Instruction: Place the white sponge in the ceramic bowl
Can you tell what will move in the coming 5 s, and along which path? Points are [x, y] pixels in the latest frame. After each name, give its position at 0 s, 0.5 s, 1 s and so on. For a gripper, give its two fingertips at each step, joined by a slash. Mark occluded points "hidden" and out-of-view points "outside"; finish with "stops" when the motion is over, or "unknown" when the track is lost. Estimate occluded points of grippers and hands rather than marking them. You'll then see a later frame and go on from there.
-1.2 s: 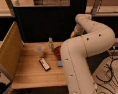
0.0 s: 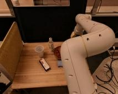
robot's right gripper: [72, 38]/[80, 37] [72, 38]/[80, 37] [71, 38]/[80, 37] [71, 40]/[80, 39] [72, 51]/[81, 49] [67, 58]/[76, 54] [64, 59]/[72, 54] [60, 65]/[67, 60] [58, 67]/[65, 62] [61, 63]/[68, 59] [61, 66]/[68, 62]

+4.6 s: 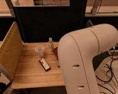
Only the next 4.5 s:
blue-grey sponge: [63, 64] [63, 64] [63, 63] [62, 64] [62, 63] [62, 58] [62, 55] [61, 52] [62, 50] [64, 52]
robot's right gripper: [61, 64]/[68, 59] [61, 66]/[68, 62] [62, 64]/[65, 63] [64, 63]/[65, 63] [65, 62]/[65, 62] [66, 56]/[67, 55] [66, 49]/[66, 49] [64, 48]/[66, 48] [61, 50]/[69, 47] [60, 50]/[70, 46]

